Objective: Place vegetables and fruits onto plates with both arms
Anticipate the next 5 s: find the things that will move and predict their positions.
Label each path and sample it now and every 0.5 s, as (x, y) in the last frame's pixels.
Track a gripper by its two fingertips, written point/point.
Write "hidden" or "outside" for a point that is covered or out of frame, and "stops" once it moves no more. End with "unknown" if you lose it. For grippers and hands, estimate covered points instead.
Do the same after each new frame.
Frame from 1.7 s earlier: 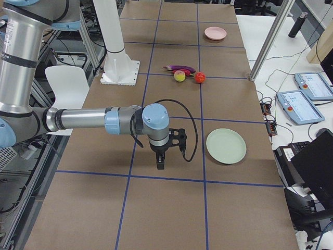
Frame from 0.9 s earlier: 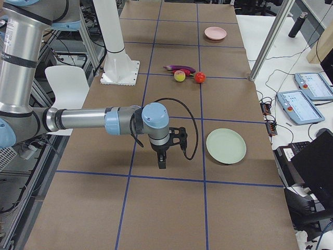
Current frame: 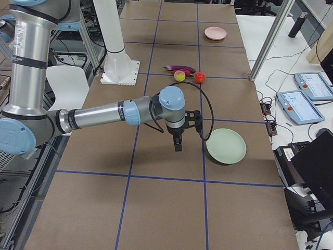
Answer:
yellow-pink peach: (180, 76) (180, 76) (180, 76) (180, 76) (180, 76) (180, 76) (180, 76) (180, 76) (182, 75) (185, 74) (193, 78)
robot's right gripper: (180, 128)/(181, 145) (187, 104)/(187, 119) (188, 82)/(187, 96) (183, 72)/(181, 83) (182, 70)/(180, 79) (182, 68)/(180, 76) (181, 68)/(180, 76) (181, 71)/(179, 78) (180, 73)/(178, 80) (181, 72)/(180, 78) (189, 68)/(189, 75)

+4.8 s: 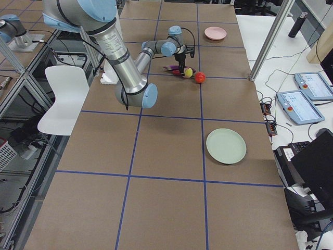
yellow-pink peach: (187, 72) (202, 87) (216, 102) (230, 116) (228, 132) (224, 142) (218, 149) (221, 150) (223, 151) stops
robot's right gripper: (185, 70)/(184, 76) (199, 69)/(200, 76) (215, 85)/(218, 94) (225, 112)/(230, 122) (223, 131)/(229, 142) (223, 124)/(230, 137) (218, 95)/(221, 107) (204, 68)/(203, 77) (197, 66)/(196, 73) (199, 70)/(199, 77) (202, 71)/(202, 79)

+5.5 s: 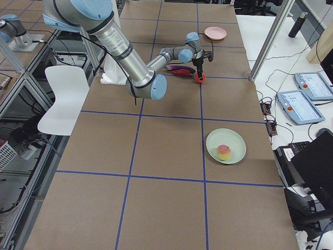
red pomegranate: (200, 78) (210, 88) (221, 99) (229, 114) (232, 134) (236, 146) (239, 150) stops
robot's left gripper: outside outside outside outside outside outside outside/(190, 1) (194, 13)/(191, 16) (192, 30)/(190, 34) (190, 50)/(189, 55) (188, 61)/(187, 67)
robot's right gripper: (202, 73)/(202, 80) (207, 72)/(208, 78) (222, 86)/(226, 94) (229, 113)/(235, 122) (228, 121)/(234, 132) (227, 106)/(231, 118) (222, 102)/(225, 114) (216, 108)/(219, 121) (200, 127)/(204, 142) (179, 149)/(183, 165) (168, 151)/(172, 169)

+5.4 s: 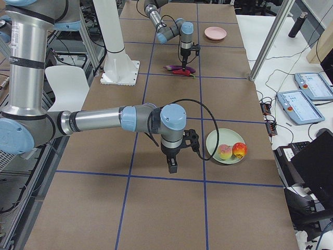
red chili pepper: (182, 72) (182, 72) (182, 72) (183, 72) (184, 71) (194, 60) (204, 46) (214, 31) (216, 29) (214, 34) (214, 35)
purple eggplant: (181, 69) (181, 69) (181, 69) (182, 68) (183, 67) (193, 57) (203, 43) (213, 29) (217, 25) (216, 27) (216, 28)
robot's left gripper: (185, 64)/(184, 71) (184, 66)/(182, 73) (183, 67)/(182, 74) (183, 68)/(182, 74) (185, 67)/(183, 72) (193, 58)/(192, 63) (205, 43)/(204, 47) (217, 27)/(215, 31) (219, 23)/(216, 27) stops

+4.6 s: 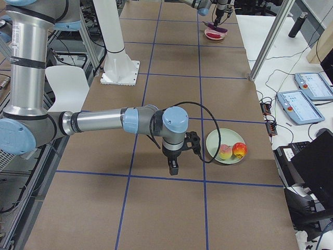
robot's left gripper: (218, 23)/(214, 29) (217, 22)/(213, 27) (204, 7)/(201, 11) outside outside outside outside stops

